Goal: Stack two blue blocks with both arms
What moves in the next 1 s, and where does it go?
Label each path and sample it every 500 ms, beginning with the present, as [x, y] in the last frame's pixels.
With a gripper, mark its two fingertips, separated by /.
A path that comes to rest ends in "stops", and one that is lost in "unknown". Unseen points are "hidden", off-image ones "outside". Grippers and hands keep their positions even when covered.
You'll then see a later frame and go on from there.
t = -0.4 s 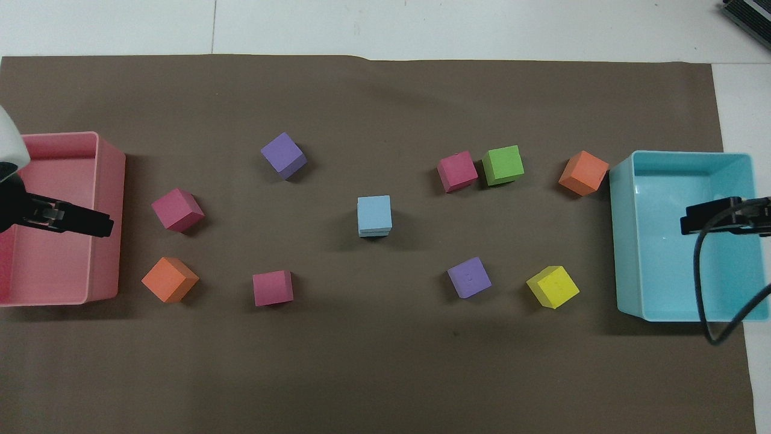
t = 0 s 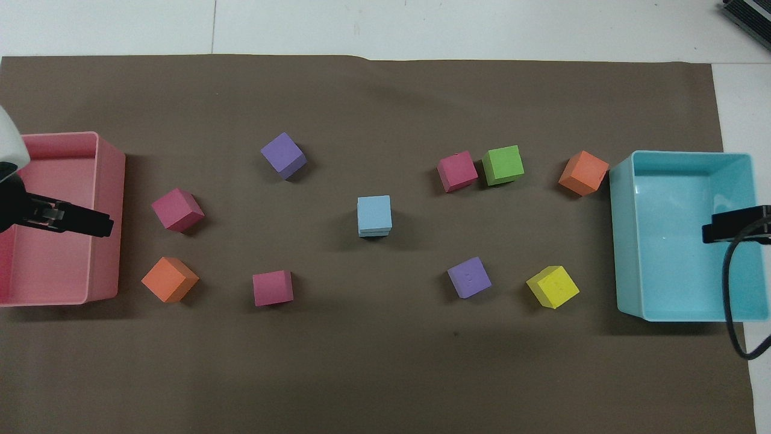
robot's right gripper: outside/[710, 234] outside/[706, 229] outside/[704, 219]

